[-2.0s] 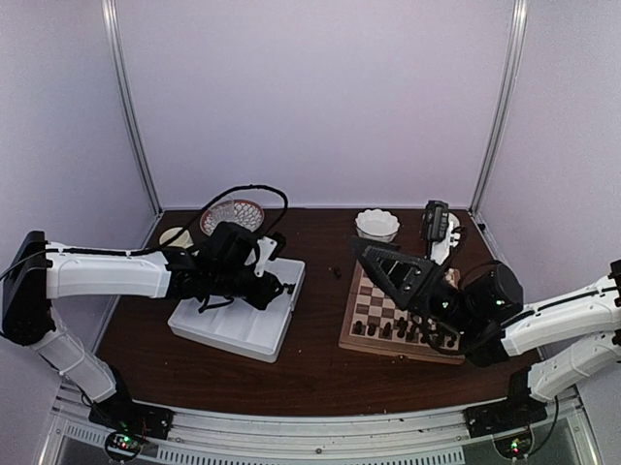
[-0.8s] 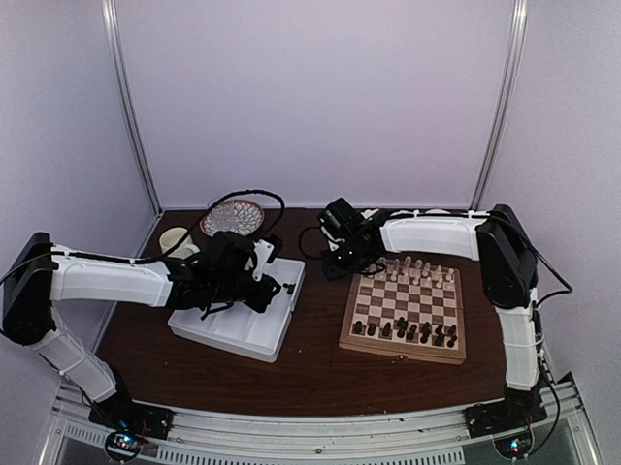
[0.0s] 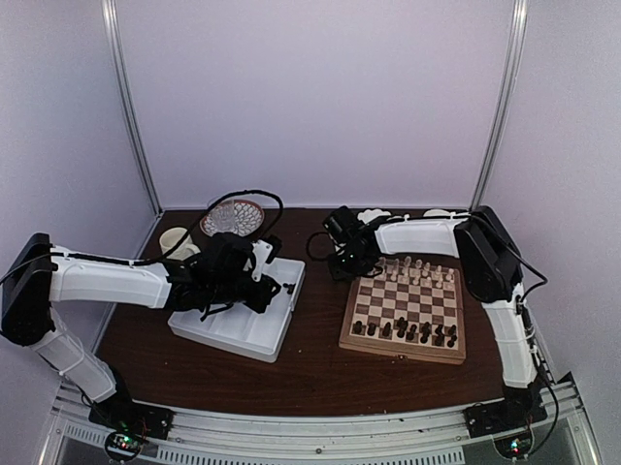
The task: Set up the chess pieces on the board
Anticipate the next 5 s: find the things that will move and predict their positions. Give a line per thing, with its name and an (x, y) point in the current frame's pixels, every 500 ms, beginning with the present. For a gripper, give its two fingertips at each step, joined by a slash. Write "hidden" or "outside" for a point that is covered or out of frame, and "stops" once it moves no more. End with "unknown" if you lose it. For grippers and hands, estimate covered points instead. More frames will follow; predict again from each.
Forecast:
dark chess pawn: hidden hidden hidden (309, 307) (299, 324) (294, 328) (293, 328) (292, 320) (288, 305) (282, 300) (282, 299)
robot's left gripper: (274, 285)/(279, 288) (274, 285)/(279, 287) (265, 282)/(280, 292) (274, 296)/(284, 323) (288, 305)/(291, 336) (294, 321)/(293, 341) (295, 331)/(295, 337) (293, 317)/(293, 324) (281, 295)/(283, 302) stops
robot's right gripper: (338, 274)/(349, 271) (339, 273)/(342, 272) (336, 272)/(339, 271) (309, 307)/(310, 306) (299, 333)/(300, 331) (298, 335)/(299, 333) (298, 337)/(299, 336) (301, 324)/(307, 314) (293, 297)/(301, 290) (281, 306)/(287, 302) (281, 298)/(285, 296)

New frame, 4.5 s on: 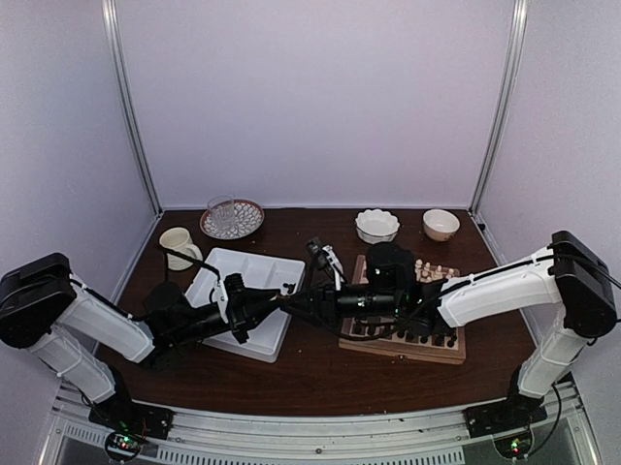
dark chess pawn: (281, 299) (282, 299) (282, 298) (288, 289) (303, 268) hidden hidden hidden hidden hidden hidden
robot's left gripper: (280, 293)/(283, 299) (281, 294)/(283, 300) (279, 293)/(281, 299) (278, 293)/(281, 300) (271, 282)/(283, 310) (262, 264)/(287, 288) (247, 267)/(278, 284) (245, 271)/(277, 288) (248, 273)/(279, 291) stops
robot's right gripper: (281, 305)/(286, 301) (281, 298)/(285, 296) (281, 298)/(285, 296) (282, 299)/(284, 298) (307, 270)/(310, 268) (367, 283)/(370, 282) (385, 300)/(388, 298) (400, 300)/(403, 298) (420, 313)/(423, 311) (414, 317)/(417, 315) (412, 322)/(415, 320)

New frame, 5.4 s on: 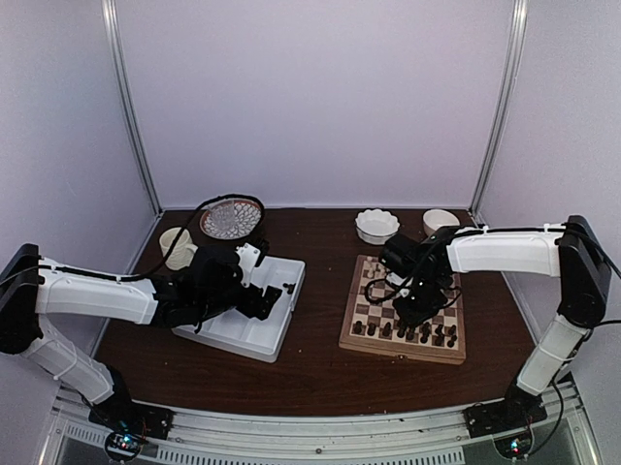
robot's right gripper: (411, 324)/(416, 321) (410, 324)/(418, 319) (413, 307)/(422, 302) (417, 317)/(427, 311) (408, 327)/(418, 320) (407, 328)/(416, 322) (406, 330)/(416, 323) (406, 327)/(416, 320) (408, 330)/(417, 323) stops

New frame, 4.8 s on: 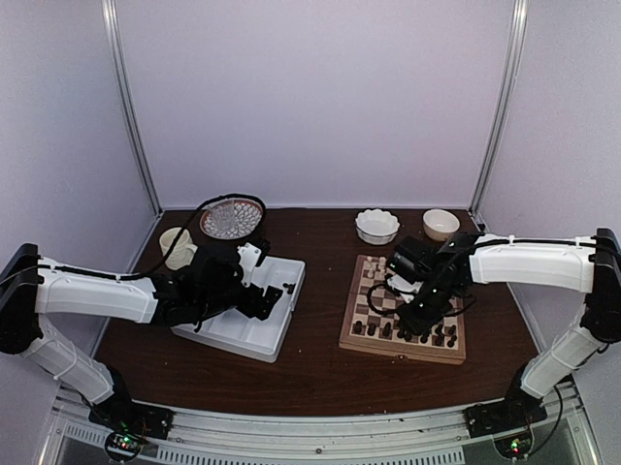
robot's left gripper: (251, 275)/(281, 293) (251, 275)/(281, 293) (251, 275)/(281, 293) (251, 277)/(274, 288) (256, 284)/(274, 291) (278, 277)/(290, 289) (280, 285)/(288, 296) (287, 285)/(293, 294) (291, 287)/(294, 293) (292, 290)/(293, 292) (280, 282)/(285, 287)
robot's right gripper: (409, 331)/(414, 327) (414, 332)/(419, 328) (411, 334)/(423, 326) (399, 286)/(413, 278) (363, 258)/(376, 250) (366, 258)/(380, 251) (365, 256)/(379, 248) (363, 260)/(377, 252) (362, 260)/(376, 252) (361, 263)/(375, 255) (356, 269)/(369, 261)

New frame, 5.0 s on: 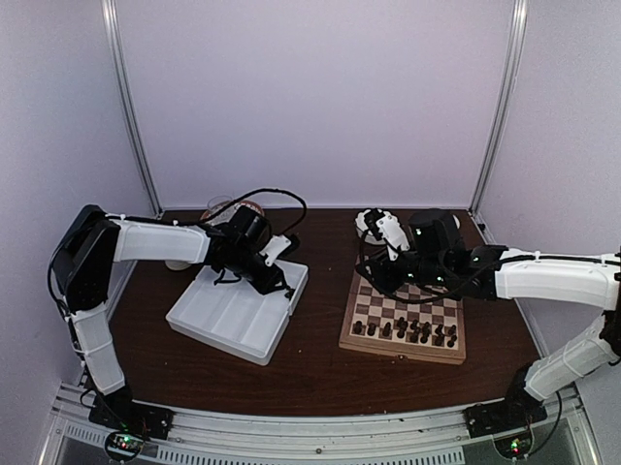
robot's left gripper: (280, 282)/(285, 287) (280, 290)/(287, 297) (282, 290)/(292, 298) (279, 296)/(285, 301) (271, 292)/(277, 297) (280, 285)/(289, 291) (278, 290)/(287, 296) (273, 289)/(281, 295) (278, 282)/(286, 288) (285, 283)/(292, 291) (288, 285)/(293, 292)

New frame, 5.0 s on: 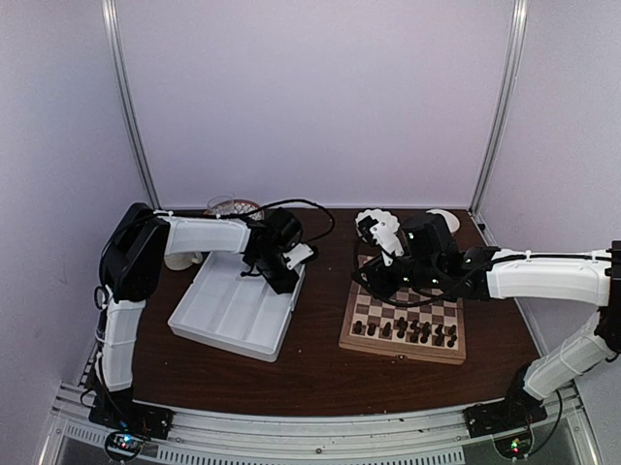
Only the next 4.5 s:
dark chess pawn: hidden hidden (284, 287) (282, 284) (303, 287) (312, 293) (312, 290) (324, 278) (366, 293) (381, 314)
robot's left gripper: (288, 285)/(293, 292) (288, 290)/(292, 294) (274, 284)/(278, 288) (275, 283)/(279, 287) (300, 288)/(304, 292) (310, 292)/(313, 296) (308, 288)/(311, 293) (301, 283)/(309, 295) (271, 274)/(282, 284) (265, 280)/(276, 290)
robot's right gripper: (351, 277)/(364, 268) (351, 278)/(363, 269) (350, 279)/(362, 270) (347, 284)/(359, 275) (327, 287)/(337, 282) (314, 290)/(323, 292) (313, 289)/(315, 290) (328, 282)/(330, 282) (369, 290)/(371, 288) (386, 311)/(388, 309)

